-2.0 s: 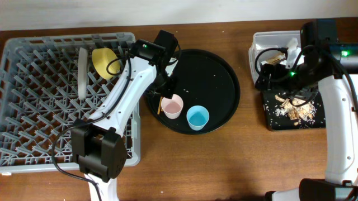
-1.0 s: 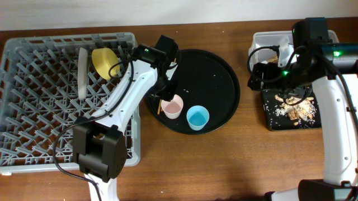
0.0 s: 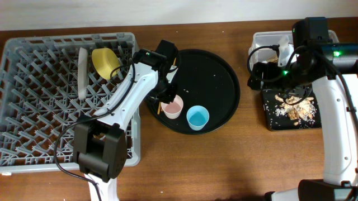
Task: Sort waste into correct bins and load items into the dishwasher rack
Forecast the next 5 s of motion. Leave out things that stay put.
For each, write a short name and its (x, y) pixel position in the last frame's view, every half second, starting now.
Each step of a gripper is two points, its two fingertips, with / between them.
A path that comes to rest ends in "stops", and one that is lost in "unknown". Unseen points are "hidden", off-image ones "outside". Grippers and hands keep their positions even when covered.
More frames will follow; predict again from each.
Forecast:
pink cup: (172, 106) (172, 106) (172, 106) (181, 89) (193, 65) (205, 65) (207, 78) (212, 78) (212, 73) (211, 68) (211, 63)
robot's left gripper: (162, 98)/(169, 99) (133, 72)/(141, 73) (118, 71)/(128, 71) (119, 71)/(129, 70) (147, 60)/(159, 59) (158, 50)/(167, 49) (160, 50)/(168, 49) (169, 55)/(171, 52) (193, 67)/(194, 64) (200, 67)/(202, 67) (207, 65)/(208, 67)
robot's right gripper: (248, 83)/(278, 88) (200, 84)/(225, 84) (178, 100)/(186, 98) (185, 99)/(185, 99) (208, 62)/(208, 62) (220, 61)/(220, 61) (224, 79)/(224, 79) (224, 77)/(224, 77) (224, 62)/(224, 62) (223, 59)/(223, 59) (221, 59)/(221, 59)

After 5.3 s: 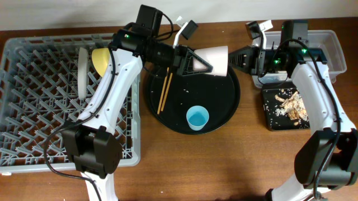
pink cup: (211, 61) (213, 59) (212, 58) (212, 59) (202, 52) (164, 60) (124, 78) (122, 84) (120, 89) (119, 94) (119, 93)
robot's left gripper: (210, 62)/(211, 67) (211, 57)/(212, 63) (211, 54)/(213, 63) (209, 53)/(209, 59) (205, 51)/(205, 57) (161, 42)/(174, 46) (107, 70)/(127, 73) (106, 90)/(124, 91) (108, 92)/(126, 92) (99, 82)/(127, 82) (141, 79)/(168, 85)
robot's right gripper: (221, 59)/(221, 59) (222, 59)/(222, 59) (221, 60)/(221, 60) (221, 60)/(221, 60) (236, 56)/(233, 54) (259, 70)/(269, 77) (258, 80)/(274, 85) (259, 81)/(275, 86) (259, 81)/(276, 87) (259, 82)/(276, 88) (257, 84)/(274, 89)

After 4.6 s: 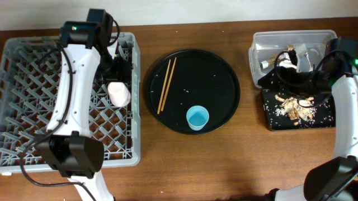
blue cup: (197, 118) (197, 118) (197, 118) (208, 99) (217, 81) (217, 70) (205, 68) (195, 67) stops
robot's left gripper: (98, 79)/(127, 79) (143, 78)/(170, 84) (119, 68)/(147, 69) (121, 67)/(148, 68) (142, 64)/(167, 63) (183, 65)/(189, 66) (198, 75)/(197, 75) (198, 74)/(197, 75) (188, 67)/(187, 68) (195, 69)/(193, 71) (194, 68)/(193, 70)
robot's right gripper: (259, 82)/(275, 88) (247, 86)/(263, 90) (203, 112)/(216, 111) (209, 116)/(209, 116) (230, 80)/(230, 80) (227, 68)/(227, 68) (206, 66)/(206, 66) (206, 64)/(207, 64) (209, 64)/(209, 64) (206, 65)/(206, 65) (205, 66)/(205, 66)

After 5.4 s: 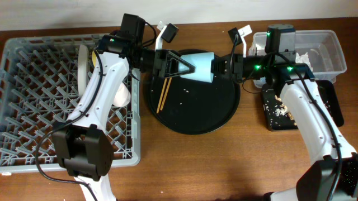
blue cup: (197, 67) (198, 67) (189, 69) (171, 71) (127, 90) (101, 110) (102, 114) stops
robot's left gripper: (195, 64)/(193, 68) (195, 64)/(194, 66) (195, 64)/(194, 66) (187, 59)/(193, 62) (103, 83)/(123, 84) (92, 110)/(109, 108) (85, 105)/(114, 102) (121, 67)/(152, 70) (155, 73)/(178, 78) (169, 83)/(184, 88) (174, 84)/(174, 84)
robot's right gripper: (205, 67)/(205, 67) (204, 67)/(205, 66) (210, 64)/(212, 64) (242, 68)/(247, 72) (244, 74)/(252, 78) (244, 75)/(252, 80) (244, 76)/(252, 81) (246, 84)/(260, 90) (248, 85)/(273, 87) (249, 90)/(276, 93) (249, 90)/(276, 93)

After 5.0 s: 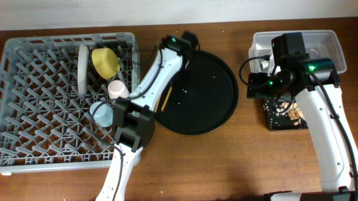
wooden chopstick: (172, 85) (171, 87) (171, 88) (159, 78) (142, 65) (82, 98) (85, 93) (84, 105) (84, 105) (84, 105) hidden
wooden chopstick: (163, 86) (163, 86) (163, 86) (163, 86) (162, 87) (162, 87) (162, 87) (162, 87) (162, 87) (167, 88) (129, 71)
white plate: (83, 70) (83, 70) (83, 70) (83, 70) (83, 70) (81, 70) (68, 71) stops
robot's left gripper: (174, 84)/(174, 84) (138, 57)/(153, 59) (166, 89)/(176, 93) (168, 96)/(168, 96) (145, 63)/(145, 63) (83, 99)/(83, 99) (65, 97)/(83, 94) (134, 81)/(149, 83) (153, 95)/(164, 98) (163, 98)/(163, 98) (145, 73)/(145, 73)

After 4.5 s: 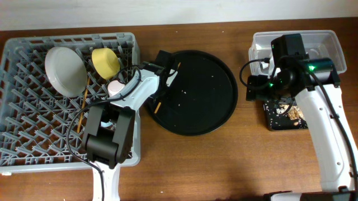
wooden chopstick: (167, 88) (129, 71) (86, 86) (88, 98) (91, 100) stops
robot's left gripper: (163, 98)/(163, 98) (145, 73)/(145, 73) (79, 91)/(79, 91) (70, 98)/(88, 94) (67, 79)/(99, 73) (68, 79)/(100, 73) (68, 79)/(100, 73) (68, 79)/(100, 73) (68, 79)/(100, 73) (61, 96)/(99, 91) (91, 126)/(122, 126)
robot's right gripper: (249, 94)/(278, 97) (249, 94)/(278, 97) (249, 94)/(278, 97) (249, 94)/(278, 97) (274, 107)/(311, 111) (271, 87)/(306, 92) (259, 115)/(287, 115) (254, 120)/(281, 121) stops

